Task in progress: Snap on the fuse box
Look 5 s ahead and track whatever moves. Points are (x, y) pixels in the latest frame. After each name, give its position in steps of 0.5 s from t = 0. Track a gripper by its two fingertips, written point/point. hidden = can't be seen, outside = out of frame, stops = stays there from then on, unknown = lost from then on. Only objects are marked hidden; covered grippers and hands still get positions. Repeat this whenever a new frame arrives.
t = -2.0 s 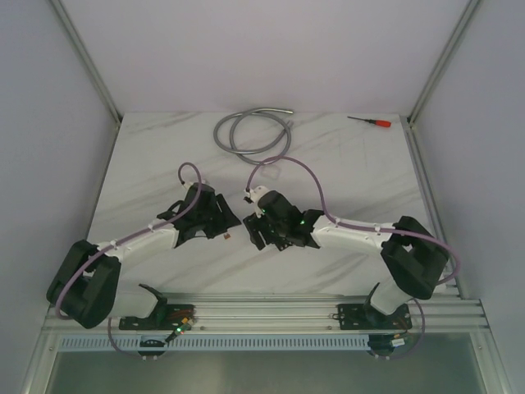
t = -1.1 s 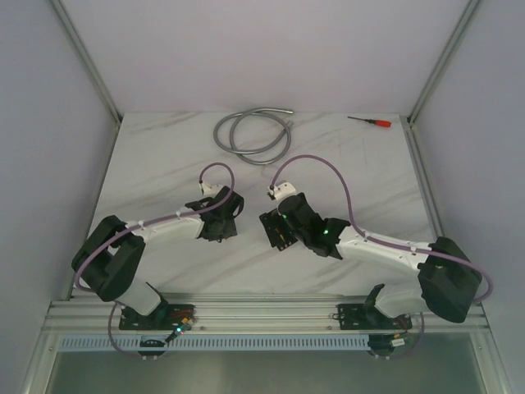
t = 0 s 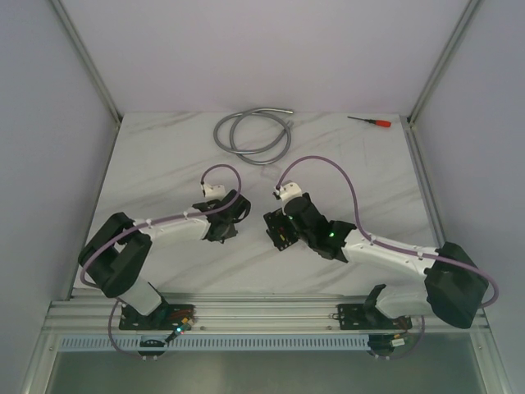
small orange blade fuse: hidden hidden hidden hidden hidden hidden hidden hidden (204, 292) (194, 298) hidden
left gripper: (222, 241)/(235, 236) (221, 243)/(234, 237) (221, 245)/(234, 239) (222, 247)/(237, 242) (224, 250)/(242, 245) (227, 249)/(244, 245) (227, 247)/(242, 243) (227, 246)/(241, 241) (227, 242)/(242, 234) (216, 247)/(232, 239) (195, 271)/(214, 263)

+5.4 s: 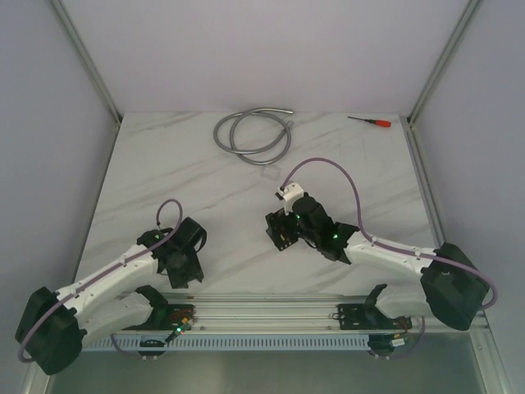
small orange blade fuse: hidden hidden hidden hidden hidden hidden hidden (219, 291) (227, 274) hidden hidden
left gripper: (180, 287)/(201, 280) (180, 298)/(199, 291) (192, 298)/(210, 293) (203, 299)/(220, 295) (201, 297)/(217, 293) (204, 298)/(216, 296) (207, 298)/(216, 297) (213, 294)/(220, 292) (224, 275)/(230, 273) (237, 243)/(242, 241) (244, 227)/(248, 224)
right gripper: (276, 238)/(267, 216) (282, 231)/(275, 212) (283, 230)/(276, 211) (285, 230)/(277, 211) (285, 230)/(277, 211) (285, 230)/(277, 211) (285, 230)/(277, 211) (285, 230)/(277, 211) (285, 230)/(277, 211) (281, 236)/(276, 215) (272, 237)/(273, 217)

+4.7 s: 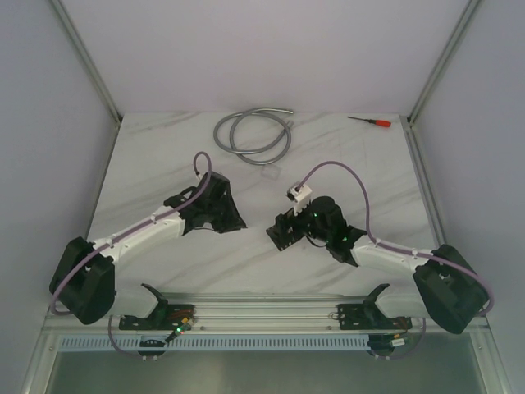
small orange blade fuse: hidden hidden hidden (213, 239) (155, 243) (141, 246) (141, 246) (141, 244) (148, 240) (193, 235) (214, 235)
left gripper: (243, 229)/(247, 227) (244, 225)/(248, 222) (244, 221)/(248, 217) (241, 219)/(246, 214) (213, 225)/(222, 215) (155, 240)/(171, 219) (133, 257)/(151, 239) (137, 248)/(145, 241) (145, 242)/(151, 238) (190, 235)/(196, 232) (220, 227)/(234, 223)
right gripper: (279, 240)/(276, 218) (267, 234)/(268, 215) (257, 227)/(259, 209) (251, 223)/(254, 207) (253, 226)/(259, 209) (258, 229)/(268, 208) (275, 232)/(267, 222) stops

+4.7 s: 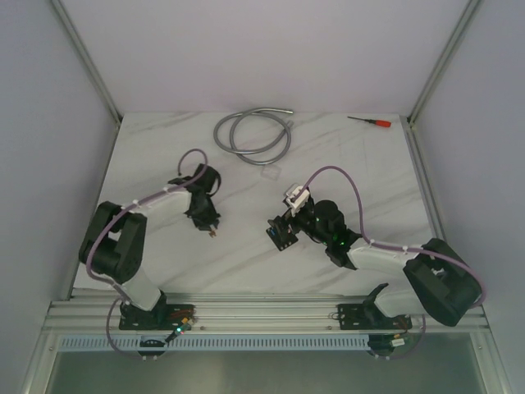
small orange blade fuse: (212, 234) (215, 236) (215, 236) (217, 236) (236, 238) (247, 239) (255, 240) hidden hidden hidden hidden
left gripper: (210, 232)/(216, 229) (226, 224)/(244, 220) (207, 232)/(226, 228) (211, 235)/(222, 232) (233, 238)/(240, 235) (237, 237)/(248, 232) (236, 236)/(253, 227) (201, 243)/(223, 227) stops
right gripper: (276, 231)/(269, 221) (271, 233)/(264, 222) (270, 235)/(265, 222) (270, 236)/(266, 222) (270, 234)/(267, 220) (268, 238)/(261, 218) (266, 243)/(254, 216) (254, 243)/(245, 224) (254, 244)/(245, 229) (258, 248)/(249, 233) (257, 248)/(246, 231)

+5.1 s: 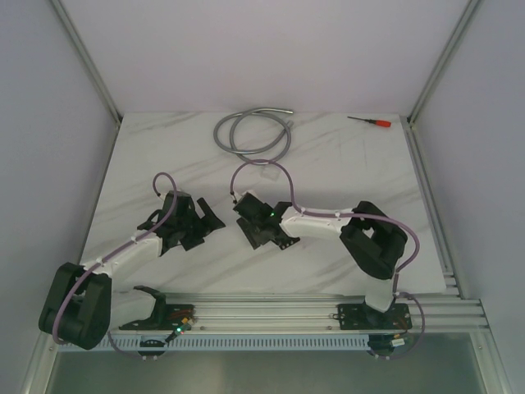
left gripper: (203, 243)/(225, 227) (203, 243)/(226, 227) (204, 243)/(226, 227) (204, 243)/(226, 227) (205, 242)/(226, 227) (205, 242)/(227, 226) (208, 238)/(227, 224) (212, 234)/(230, 221) (236, 229)/(247, 218) (249, 221)/(256, 212) (250, 213)/(254, 206)
right gripper: (257, 248)/(245, 230) (260, 242)/(249, 230) (260, 241)/(252, 233) (260, 240)/(255, 235) (260, 240)/(260, 235) (259, 239)/(264, 235) (261, 238)/(265, 234) (261, 235)/(265, 232) (258, 217)/(256, 212) (257, 209)/(252, 203) (258, 208)/(253, 202)

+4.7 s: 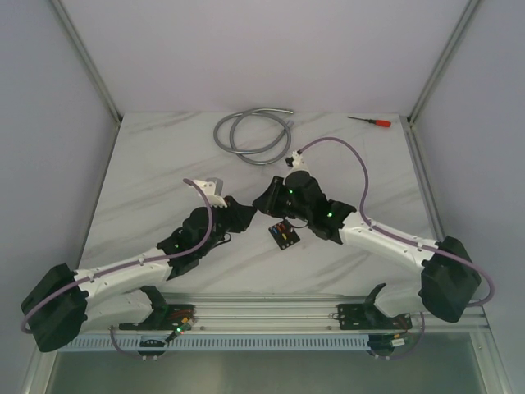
small orange blade fuse: hidden hidden (247, 199) (257, 201) (263, 209) (266, 214) (272, 215) hidden hidden hidden hidden
left gripper: (251, 217)/(257, 209) (248, 211)/(253, 205) (246, 205)/(249, 201) (255, 206)/(257, 203) (262, 214)/(263, 211) (265, 219)/(266, 216) (254, 216)/(258, 211) (230, 221)/(239, 206) (223, 221)/(232, 209) (222, 223)/(232, 212) (221, 224)/(233, 215)
right gripper: (257, 209)/(253, 203) (259, 208)/(254, 201) (262, 208)/(255, 200) (273, 200)/(267, 195) (270, 210)/(268, 202) (267, 215)/(267, 209) (272, 216)/(272, 213) (285, 228)/(283, 224) (284, 234)/(281, 230) (283, 237)/(280, 232) (282, 238)/(279, 234)

